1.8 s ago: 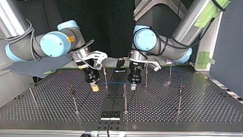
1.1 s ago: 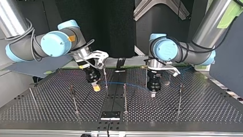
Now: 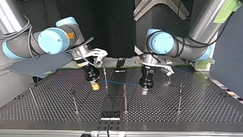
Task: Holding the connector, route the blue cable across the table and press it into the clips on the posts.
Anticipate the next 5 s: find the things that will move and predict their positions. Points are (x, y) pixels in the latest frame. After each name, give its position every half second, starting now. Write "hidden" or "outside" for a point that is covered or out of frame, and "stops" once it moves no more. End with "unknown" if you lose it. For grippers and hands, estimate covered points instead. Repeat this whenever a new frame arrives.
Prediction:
blue cable with connector: (151, 78) (151, 79) (149, 80) (147, 82) (146, 83) (146, 82) (146, 80) stops
robot's left gripper: (145, 94) (143, 96) (141, 100) (142, 105) (144, 105) (145, 99) (145, 92) (139, 86) (136, 79) (124, 78) (113, 79)
robot's right gripper: (98, 84) (97, 84) (92, 87) (85, 90) (80, 95) (82, 94) (86, 93) stops

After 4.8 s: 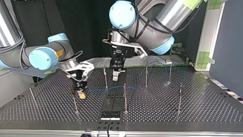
blue cable with connector: (147, 78) (147, 78) (146, 78) (146, 79) (146, 79) (146, 79) (146, 79) (146, 77) (145, 75) (146, 71) (146, 67)
robot's left gripper: (116, 77) (114, 83) (113, 89) (112, 91) (110, 94) (109, 93) (109, 92) (111, 87) (112, 81) (113, 75) (115, 65)
robot's right gripper: (85, 93) (85, 93) (85, 93) (85, 93) (84, 93) (84, 93) (84, 93) (88, 86) (91, 77) (92, 70) (93, 65)

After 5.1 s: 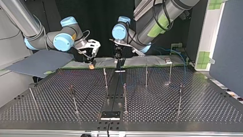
blue cable with connector: (146, 67) (145, 73) (145, 73) (144, 74) (143, 75) (142, 76) (141, 76) (141, 75) (140, 75) stops
robot's left gripper: (116, 63) (114, 65) (115, 69) (114, 71) (116, 75) (116, 80) (116, 78) (116, 74) (111, 67) (101, 62) (95, 55)
robot's right gripper: (93, 64) (93, 64) (91, 66) (91, 66) (88, 69) (84, 73) (82, 73) (81, 73) (76, 74) (73, 74) (73, 74)

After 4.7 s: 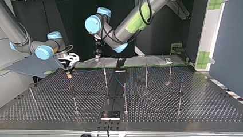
robot's left gripper: (98, 59) (96, 55) (96, 59) (92, 65) (97, 66) (96, 67) (93, 69) (95, 64) (94, 68) (96, 72) (96, 74)

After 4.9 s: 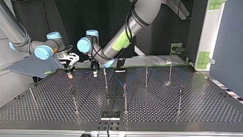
blue cable with connector: (139, 75) (139, 75) (139, 75) (139, 75) (138, 76) (135, 77) (133, 77) (132, 77) (131, 78) (131, 78) (130, 79)
robot's left gripper: (96, 74) (95, 73) (95, 73) (95, 73) (93, 75) (89, 77) (84, 81) (81, 81) (82, 82) (84, 86) (89, 94)
robot's right gripper: (73, 74) (74, 74) (76, 73) (76, 74) (74, 78) (68, 84) (61, 88) (58, 90) (57, 90) (57, 90) (55, 92)

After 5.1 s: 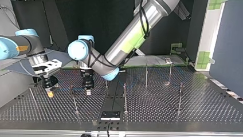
robot's left gripper: (89, 94) (90, 93) (87, 93) (87, 90) (85, 84) (83, 81) (92, 86) (90, 84) (95, 81) (98, 74) (102, 66)

